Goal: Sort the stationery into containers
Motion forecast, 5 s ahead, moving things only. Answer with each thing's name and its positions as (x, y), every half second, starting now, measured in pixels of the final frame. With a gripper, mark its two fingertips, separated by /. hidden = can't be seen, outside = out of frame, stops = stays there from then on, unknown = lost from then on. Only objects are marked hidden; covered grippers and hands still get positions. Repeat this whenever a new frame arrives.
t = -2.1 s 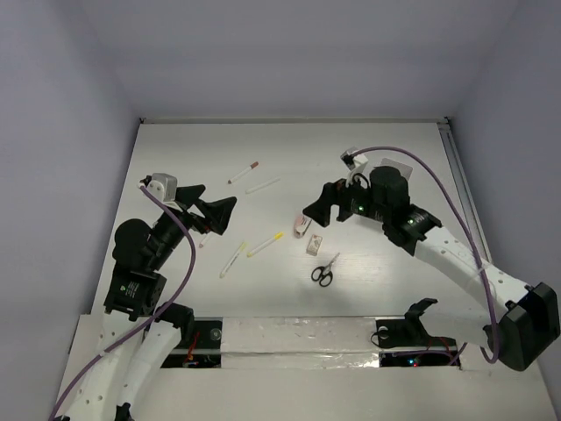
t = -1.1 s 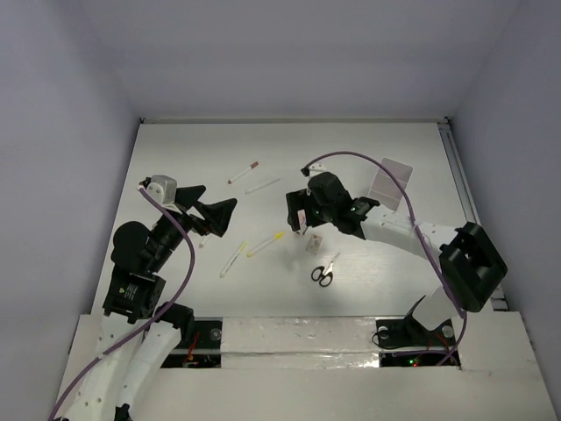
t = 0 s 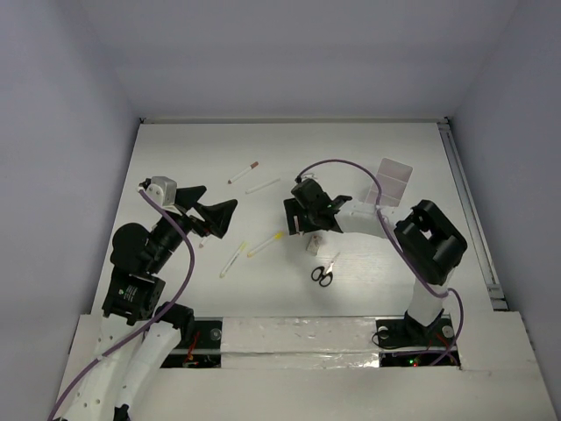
right gripper: (290, 234)/(309, 232) (304, 219)/(313, 220) (344, 175)/(354, 179) (374, 170)/(384, 174) (379, 173)/(388, 176) (380, 173)/(389, 176) (379, 172)/(391, 176) (374, 171)/(402, 178) (362, 182)/(380, 191) (315, 235)/(336, 237) (306, 241)/(324, 242)

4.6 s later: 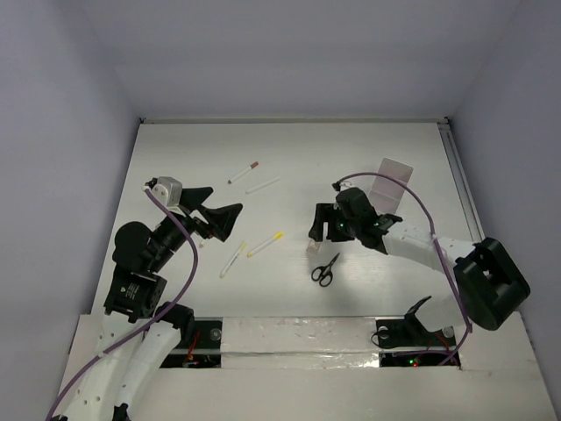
right gripper: (311, 239)/(332, 241) (305, 242)/(323, 242) (299, 244)/(313, 242) (321, 217)/(333, 218) (360, 172)/(371, 179) (376, 168)/(387, 175) (377, 173)/(388, 179) (346, 179)/(358, 185) (314, 184)/(329, 192) (284, 207)/(301, 211) (262, 240)/(281, 237)

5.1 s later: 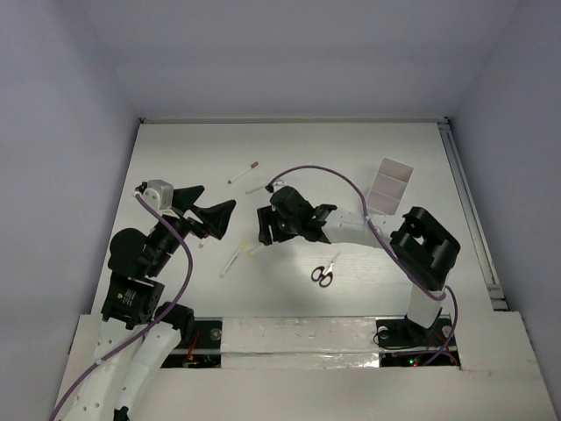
marker with bright yellow cap: (266, 244) (265, 243) (269, 245) (279, 247) (286, 249) (325, 212) hidden hidden hidden hidden (391, 193)
right gripper: (263, 245)/(281, 241) (261, 243)/(278, 240) (266, 238)/(276, 236) (271, 237)/(278, 235) (276, 237)/(282, 235) (321, 207)/(326, 208) (372, 179)/(378, 182) (389, 176)/(395, 179) (384, 178)/(389, 182) (377, 179)/(391, 184) (307, 185)/(320, 192)

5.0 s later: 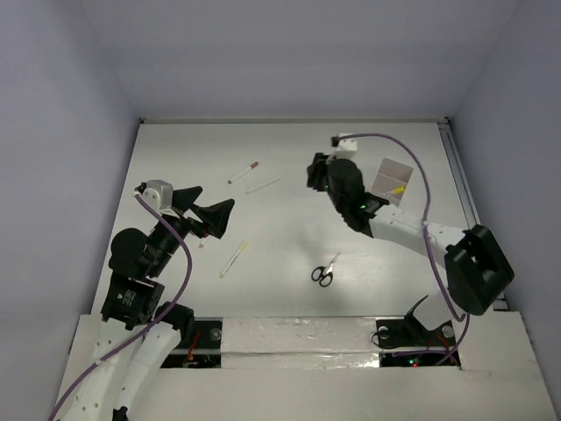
marker with pale yellow cap: (233, 260) (233, 260) (233, 259) (228, 258) (232, 254) (257, 251) (321, 208) hidden hidden hidden hidden
left gripper: (202, 187)/(234, 200) (196, 189)/(229, 199) (195, 189)/(228, 199) (188, 190)/(222, 197) (181, 191)/(216, 195) (179, 191)/(214, 194) (181, 191)/(216, 195) (184, 191)/(219, 195) stops
right gripper: (308, 185)/(320, 191) (260, 235)/(275, 236) (232, 258)/(247, 256) (224, 259)/(233, 257) (226, 256)/(232, 255) (250, 252)/(256, 252) (315, 211)/(321, 214) (356, 184)/(361, 188) (369, 181)/(375, 185) (381, 179)/(387, 182) (379, 179)/(388, 183)

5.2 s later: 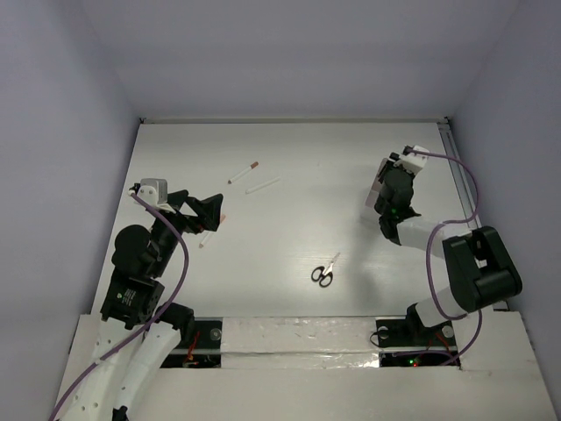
marker with peach cap: (212, 231) (212, 231) (212, 231) (211, 232) (210, 233) (216, 235) (218, 233) (238, 241) (233, 239) (269, 237) hidden
right gripper: (378, 179)/(390, 183) (271, 187)/(286, 192) (218, 236)/(232, 231) (207, 233)/(222, 229) (209, 240)/(219, 235) (215, 243)/(223, 240) (215, 239)/(222, 238) (237, 250)/(244, 247) (228, 245)/(234, 242) (269, 237)/(275, 236) (360, 196)/(365, 199)

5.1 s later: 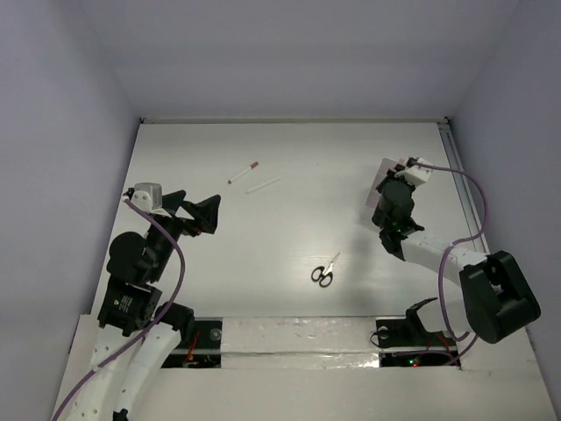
left gripper: (185, 191)/(220, 196) (186, 190)/(221, 196) (188, 190)/(222, 196) (189, 190)/(223, 195) (199, 184)/(231, 192) (245, 164)/(264, 187) (279, 173)/(289, 194) (268, 176)/(280, 190) (263, 179)/(273, 189) (269, 182)/(273, 186) (270, 182)/(274, 184)
right gripper: (377, 189)/(382, 192) (382, 180)/(388, 184) (377, 179)/(382, 182) (377, 177)/(387, 182) (376, 169)/(387, 180) (367, 175)/(377, 199) (368, 189)/(386, 218) (366, 194)/(386, 223) stops

